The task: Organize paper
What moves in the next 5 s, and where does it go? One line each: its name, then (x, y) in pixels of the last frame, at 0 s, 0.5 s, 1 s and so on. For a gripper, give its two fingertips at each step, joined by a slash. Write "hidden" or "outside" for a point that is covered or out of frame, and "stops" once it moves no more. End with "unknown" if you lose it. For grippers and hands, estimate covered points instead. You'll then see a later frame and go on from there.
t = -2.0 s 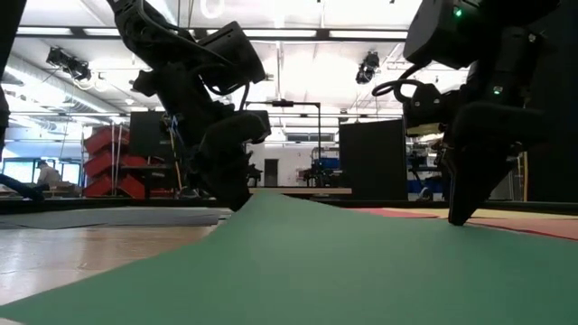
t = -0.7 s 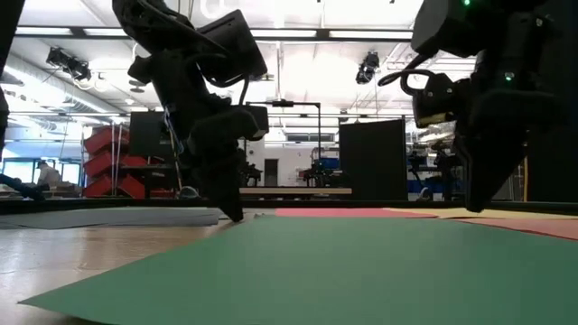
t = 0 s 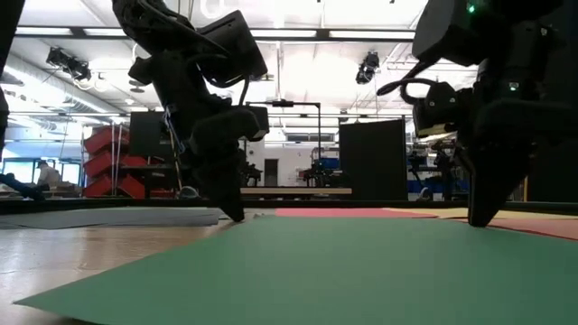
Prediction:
green paper stack: (347, 271) (345, 271) (342, 272) (348, 268) (353, 270) (355, 272) (354, 272) (357, 273) stops
robot's left gripper: (239, 228)/(239, 228) (239, 229)/(239, 229) (241, 229)/(241, 229) (242, 228)/(242, 228) (242, 228)/(242, 228) (241, 228)/(241, 228) (238, 196)/(238, 196) (233, 200)/(233, 200) (234, 222)/(234, 222) (233, 230)/(233, 230) (234, 231)/(234, 231)
robot's right gripper: (479, 230)/(479, 230) (473, 228)/(473, 228) (459, 226)/(459, 226) (454, 225)/(454, 225) (463, 209)/(463, 209) (427, 177)/(427, 177) (457, 237)/(457, 237) (436, 197)/(436, 197) (457, 205)/(457, 205) (456, 222)/(456, 222) (451, 231)/(451, 231)

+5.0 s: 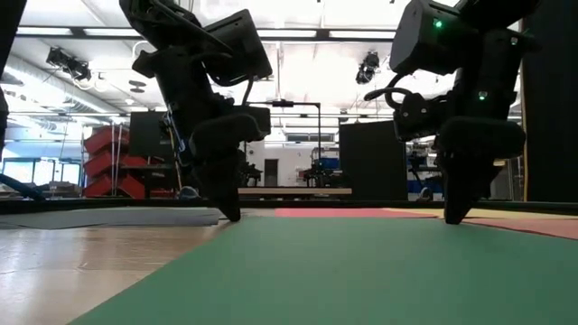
green paper stack: (360, 273) (359, 271) (362, 273) (362, 273) (362, 273) (362, 273) (362, 272) (364, 270) (365, 267) (349, 272) (345, 273)
robot's left gripper: (234, 231)/(234, 231) (235, 229)/(235, 229) (219, 221)/(219, 221) (228, 231)/(228, 231) (205, 234)/(205, 234) (221, 211)/(221, 211) (221, 235)/(221, 235) (228, 236)/(228, 236) (231, 235)/(231, 235) (222, 218)/(222, 218) (225, 216)/(225, 216)
robot's right gripper: (451, 231)/(451, 231) (451, 228)/(451, 228) (453, 215)/(453, 215) (450, 215)/(450, 215) (450, 215)/(450, 215) (451, 215)/(451, 215) (457, 220)/(457, 220) (450, 225)/(450, 225) (444, 224)/(444, 224) (447, 225)/(447, 225) (454, 223)/(454, 223)

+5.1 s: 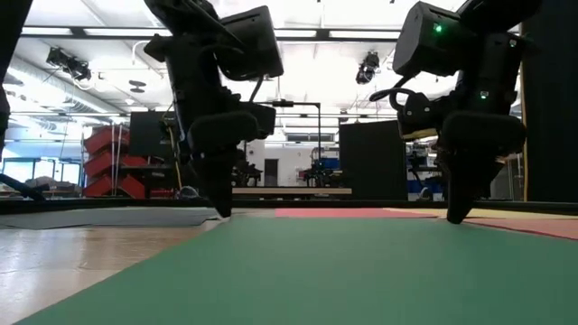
green paper stack: (345, 273) (345, 273) (345, 273) (345, 273) (345, 273) (346, 273) (354, 273) (357, 273) (361, 273) (370, 273) (370, 273)
robot's left gripper: (226, 218)/(226, 218) (235, 226)/(235, 226) (230, 223)/(230, 223) (239, 184)/(239, 184) (317, 173)/(317, 173) (332, 205)/(332, 205) (341, 224)/(341, 224) (340, 227)/(340, 227) (340, 228)/(340, 228) (331, 202)/(331, 202) (280, 160)/(280, 160)
robot's right gripper: (455, 223)/(455, 223) (454, 225)/(454, 225) (455, 225)/(455, 225) (460, 202)/(460, 202) (542, 124)/(542, 124) outside outside outside outside outside (560, 184)/(560, 184)

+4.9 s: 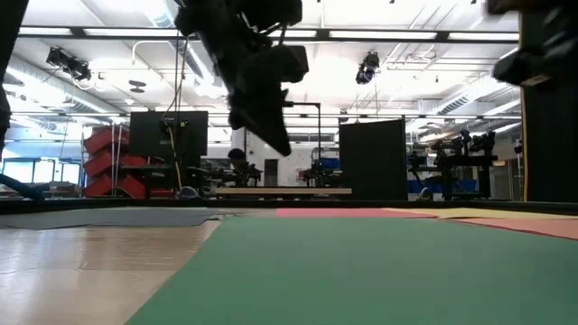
green paper stack: (370, 273) (370, 273) (370, 273) (370, 273) (370, 273) (360, 270) (354, 269) (354, 269) (354, 269) (354, 269) (378, 264)
robot's left gripper: (288, 156)/(288, 156) (228, 192)/(228, 192) (205, 205)/(205, 205) (214, 217)/(214, 217) (216, 224)/(216, 224) (231, 220)/(231, 220) (222, 222)/(222, 222) (220, 217)/(220, 217) (237, 144)/(237, 144) (239, 140)/(239, 140) (239, 140)/(239, 140)
robot's right gripper: outside (471, 208)/(471, 208) (441, 221)/(441, 221) (433, 222)/(433, 222) (429, 222)/(429, 222) (428, 222)/(428, 222) (435, 222)/(435, 222) (419, 174)/(419, 174) (368, 187)/(368, 187) (386, 220)/(386, 220) (426, 228)/(426, 228)

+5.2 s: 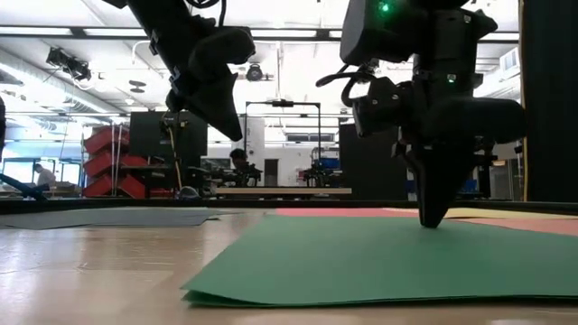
black paper sheets: (108, 218) (108, 218) (108, 218) (108, 218) (108, 218) (108, 218) (108, 218) (104, 222) (97, 230) (96, 231) (75, 237)
green paper sheet: (130, 217) (130, 217) (130, 217) (130, 217) (130, 217) (130, 217) (130, 217) (124, 219) (114, 223) (112, 224) (86, 233)
robot's left gripper: (239, 140)/(239, 140) (239, 140)/(239, 140) (239, 140)/(239, 140) (237, 141)/(237, 141) (229, 146)/(229, 146) (158, 171)/(158, 171) (127, 192)/(127, 192) (77, 228)/(77, 228) (71, 178)/(71, 178) (112, 210)/(112, 210) (28, 220)/(28, 220)
robot's right gripper: (432, 229)/(432, 229) (441, 230)/(441, 230) (424, 217)/(424, 217) (407, 211)/(407, 211) (315, 143)/(315, 143) (261, 120)/(261, 120) (228, 176)/(228, 176) (240, 158)/(240, 158) (238, 154)/(238, 154) (231, 150)/(233, 153) (230, 147)/(233, 153)

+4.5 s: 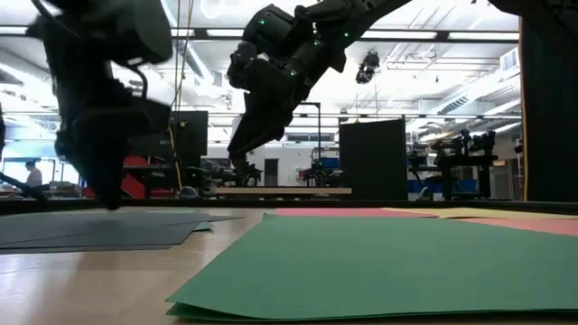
black paper sheets: (96, 231) (75, 237) (72, 239) (74, 240) (75, 241) (76, 242) (79, 246) (81, 249) (92, 239) (83, 241) (83, 241)
green paper sheet: (112, 224) (86, 233) (78, 238) (75, 243) (73, 246) (76, 246) (86, 242) (101, 232) (102, 230) (96, 231) (96, 231)
robot's left gripper: (112, 210)/(112, 210) (28, 220)/(28, 220) (100, 132)/(100, 132) (3, 220)/(3, 220) outside outside outside outside (34, 224)/(34, 224) (75, 158)/(75, 158) (134, 155)/(134, 155)
robot's right gripper: (231, 150)/(233, 153) (230, 147)/(233, 153) (193, 160)/(198, 165) (165, 178)/(167, 180) (181, 190)/(181, 190) (182, 226)/(182, 226) (202, 227)/(202, 227) (216, 226)/(216, 226) stops

